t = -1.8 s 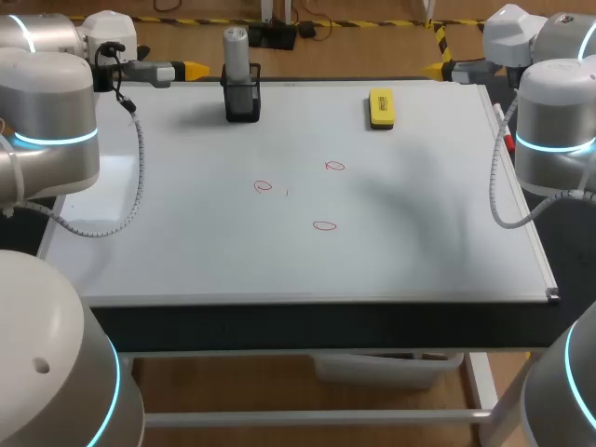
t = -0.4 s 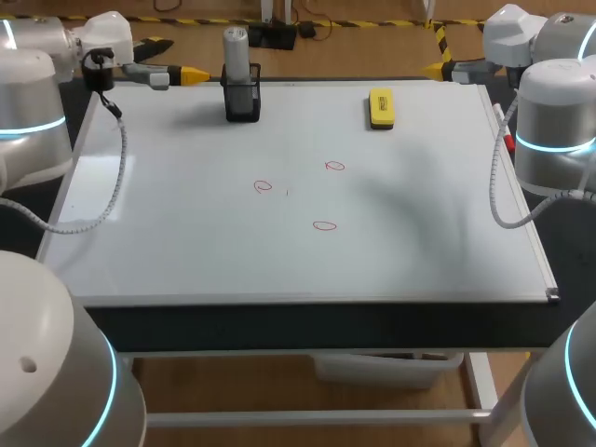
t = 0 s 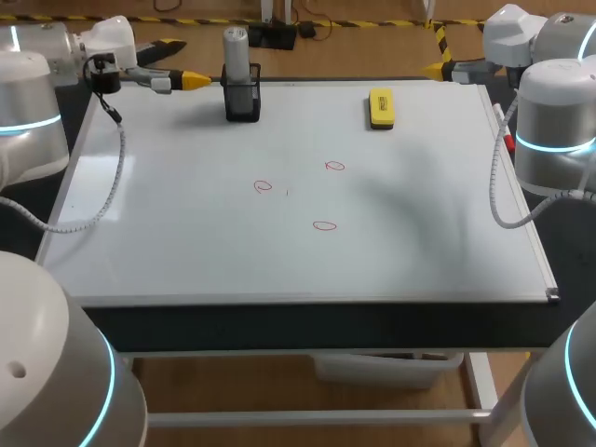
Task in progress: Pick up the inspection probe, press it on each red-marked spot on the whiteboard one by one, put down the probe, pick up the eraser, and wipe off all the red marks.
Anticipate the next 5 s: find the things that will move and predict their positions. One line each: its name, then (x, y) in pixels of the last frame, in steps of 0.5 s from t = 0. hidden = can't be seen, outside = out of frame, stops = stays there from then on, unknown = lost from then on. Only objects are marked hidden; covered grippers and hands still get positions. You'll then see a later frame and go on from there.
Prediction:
gray inspection probe: (238, 71) (238, 71) (238, 71) (238, 71) (238, 71) (238, 71) (238, 71) (238, 71) (239, 70) (239, 68) (238, 58)
robot's left gripper: (197, 59) (204, 56) (210, 56) (219, 48) (231, 44) (240, 46) (250, 48) (255, 49) (254, 47) (251, 43) (250, 31)

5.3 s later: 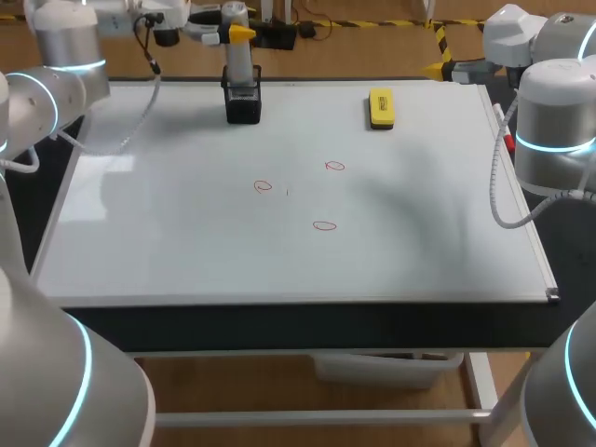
gray inspection probe: (238, 49) (233, 36) (224, 25) (190, 33) (162, 53) (150, 69) (145, 75) stops
robot's left gripper: (250, 21) (248, 6) outside (200, 2) (172, 24) (159, 43) (154, 46) stops
robot's right gripper: (452, 49) (452, 49) (452, 49) (452, 49) (452, 49) (452, 49) (452, 49) (450, 51) (454, 51) (454, 42) (442, 41)

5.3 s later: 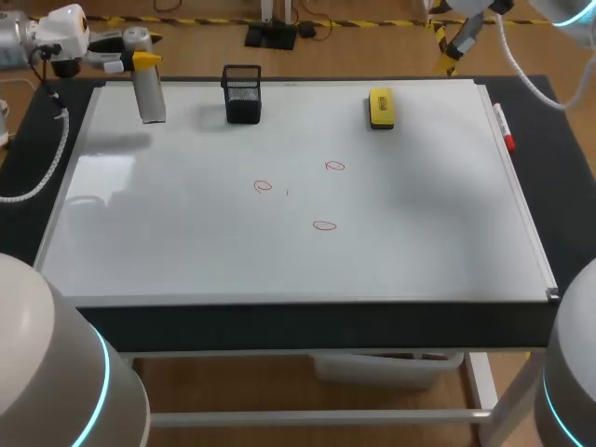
robot's right gripper: (435, 42) (421, 48) (410, 50) (410, 52) (400, 59) (392, 72) (388, 80) (386, 89) (386, 98) (386, 103) (386, 106)

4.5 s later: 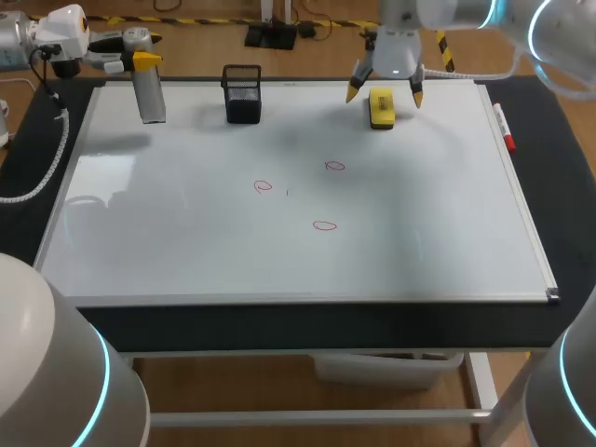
gray inspection probe: (145, 75) (145, 75) (145, 75) (145, 75) (145, 75) (145, 75) (145, 75) (145, 75) (147, 72) (166, 74) (195, 89)
yellow whiteboard eraser: (381, 109) (381, 109) (384, 107) (400, 103) (425, 114) (443, 129) (455, 140) stops
robot's left gripper: (155, 46) (155, 46) (155, 46) (155, 46) (155, 46) (155, 46) (155, 46) (155, 46) (155, 46) (174, 40) (207, 60)
robot's right gripper: (386, 103) (386, 106) (386, 106) (402, 104) (427, 113) (448, 131) (462, 139) stops

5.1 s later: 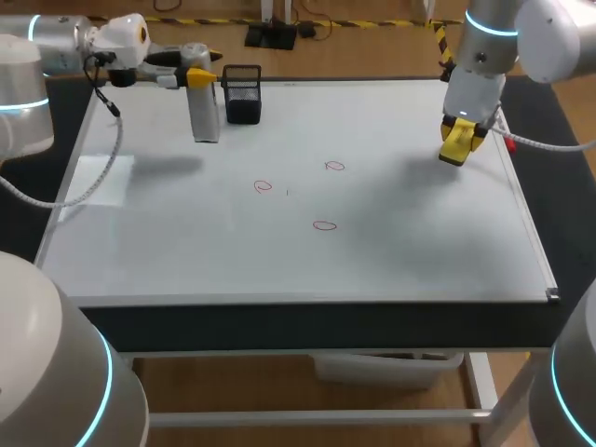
gray inspection probe: (201, 93) (221, 111) (243, 124) (249, 131) (254, 138) (256, 141) (258, 143) (258, 144) (258, 144) (257, 139) (244, 121)
robot's left gripper: (212, 63) (233, 81) (255, 96) (265, 107) (268, 113) (269, 117) (271, 118) (271, 119) (271, 119) (270, 114) (256, 94)

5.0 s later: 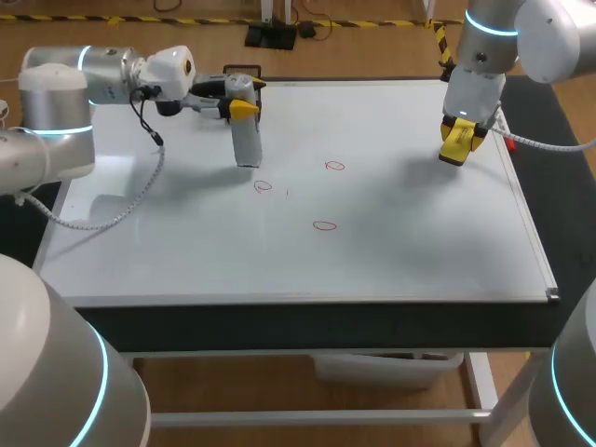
gray inspection probe: (244, 121) (213, 98) (186, 84) (166, 75) (161, 74) stops
yellow whiteboard eraser: (458, 142) (458, 142) (458, 142) (458, 142) (456, 143) (438, 145) (399, 152) (346, 163) (299, 164) (264, 172) (250, 177)
robot's left gripper: (256, 94) (224, 70) (195, 55) (173, 46) stops
robot's right gripper: (463, 141) (463, 141) (463, 141) (463, 141) (463, 141) (445, 142) (402, 151) (351, 160) (303, 161) (264, 168) (247, 175)

